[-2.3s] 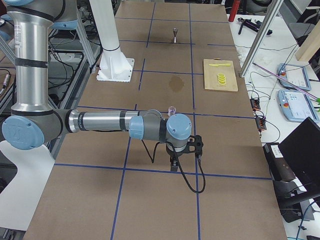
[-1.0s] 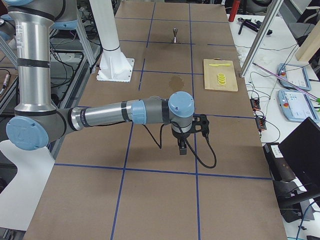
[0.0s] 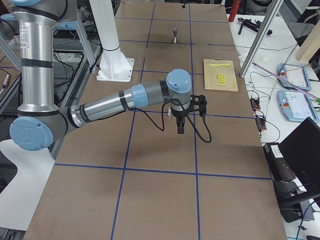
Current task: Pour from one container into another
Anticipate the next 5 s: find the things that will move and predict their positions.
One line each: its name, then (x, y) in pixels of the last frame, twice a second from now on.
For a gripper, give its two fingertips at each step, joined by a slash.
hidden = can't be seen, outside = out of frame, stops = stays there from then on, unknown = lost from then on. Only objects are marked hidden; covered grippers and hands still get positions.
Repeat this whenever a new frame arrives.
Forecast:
robot's left gripper: (185, 6)/(183, 9) (171, 19)/(172, 23) (164, 27)/(166, 31) (168, 29)/(170, 34) (173, 29)/(174, 34) (175, 32)/(175, 38) (175, 35)/(176, 41) stops
robot's right gripper: (180, 114)/(181, 131) (176, 105)/(177, 120) (175, 98)/(175, 114) (173, 92)/(173, 107) (171, 93)/(172, 108) (167, 96)/(167, 110) (165, 94)/(164, 108) (164, 92)/(163, 106) stops

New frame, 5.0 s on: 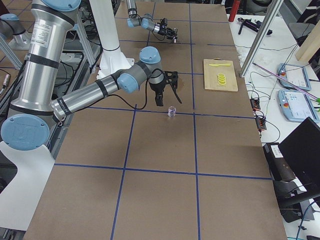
steel jigger: (175, 35) (176, 33) (179, 30) (181, 28) (183, 28) stops
robot's left gripper: (177, 36)/(177, 39) (179, 35)/(179, 36) (183, 29)/(183, 30) (185, 27)/(185, 29) (186, 29)/(186, 31) stops
robot's right gripper: (162, 92)/(162, 106) (162, 92)/(161, 105) (162, 92)/(161, 105) (159, 93)/(159, 106) (161, 92)/(161, 104) (163, 91)/(164, 102) (166, 93)/(167, 104) (164, 101)/(165, 111) (167, 102)/(167, 112) (169, 102)/(170, 112) (170, 105)/(171, 115)

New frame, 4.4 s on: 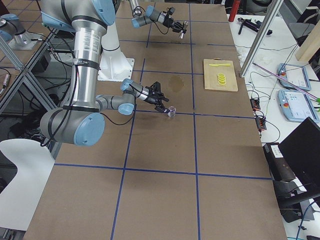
small clear glass cup: (172, 112) (172, 112) (172, 112) (172, 112) (172, 112) (172, 112) (172, 112) (172, 112) (172, 112) (174, 108) (176, 105)
robot's right gripper: (169, 102)/(170, 111) (170, 105)/(171, 114) (171, 105)/(172, 115) (171, 106)/(172, 116) (171, 107)/(172, 116) (173, 108)/(174, 117) (175, 108)/(176, 117) (175, 108)/(176, 117) (175, 109)/(176, 117) (176, 110)/(176, 115) (179, 107)/(180, 112)

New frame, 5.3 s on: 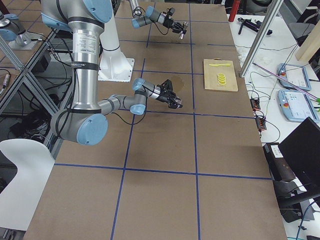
steel jigger: (184, 31) (178, 37) (172, 44) (171, 50) (173, 54) (174, 58) (174, 60) stops
small clear glass cup: (178, 103) (179, 87) (180, 72) (180, 65) (180, 61) (180, 57) (181, 54) stops
robot's left gripper: (186, 33)/(186, 34) (182, 41)/(181, 42) (176, 48)/(174, 49) (175, 53)/(173, 54) (177, 59)/(175, 60) (177, 62)/(176, 63) (176, 64)/(175, 65) stops
robot's right gripper: (181, 101)/(182, 106) (181, 87)/(184, 91) (181, 70)/(185, 74) (179, 62)/(184, 64) (179, 59)/(184, 60) (181, 56)/(186, 57) (183, 55)/(188, 55) (184, 54)/(190, 54) (184, 55)/(190, 54) (184, 56)/(189, 54) (182, 55)/(188, 53)

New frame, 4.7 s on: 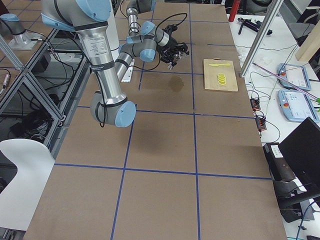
small clear glass cup: (182, 53) (182, 53) (181, 53) (181, 52) (182, 52) (182, 51) (182, 51) (182, 50) (182, 49) (183, 49) (187, 49)
robot's right gripper: (183, 55)/(189, 54) (182, 55)/(187, 53) (181, 55)/(186, 53) (182, 54)/(188, 51) (183, 54)/(188, 50) (184, 55)/(189, 50) (184, 54)/(189, 50) (183, 54)/(188, 50) (182, 53)/(187, 50) (184, 49)/(189, 48) (191, 49)/(195, 49)

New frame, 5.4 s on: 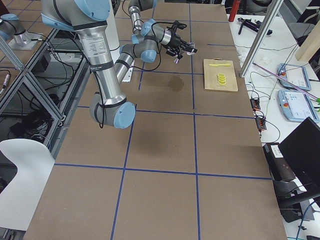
steel jigger: (179, 55) (184, 46) (190, 37) (194, 30) (190, 30) (187, 31) (184, 32) (182, 33) (179, 33) stops
small clear glass cup: (190, 49) (190, 57) (189, 66) (188, 74) (185, 82) (183, 91) (182, 93) (182, 95) (182, 96) (181, 97) (179, 98)
robot's left gripper: (182, 58)/(181, 59) (190, 49)/(189, 50) (196, 40)/(195, 42) (197, 29)/(197, 30) (196, 22)/(196, 23) (189, 31)/(190, 32) (186, 31)/(187, 32) (183, 33)/(184, 34) (182, 34)/(182, 35) stops
robot's right gripper: (194, 49)/(197, 52) (194, 53)/(196, 58) (192, 64)/(192, 70) (192, 77)/(191, 83) (188, 90)/(187, 96) (188, 92)/(187, 99) (188, 93)/(187, 100) (188, 94)/(187, 100) (187, 96)/(186, 103) (186, 98)/(185, 104) (184, 97)/(183, 104)

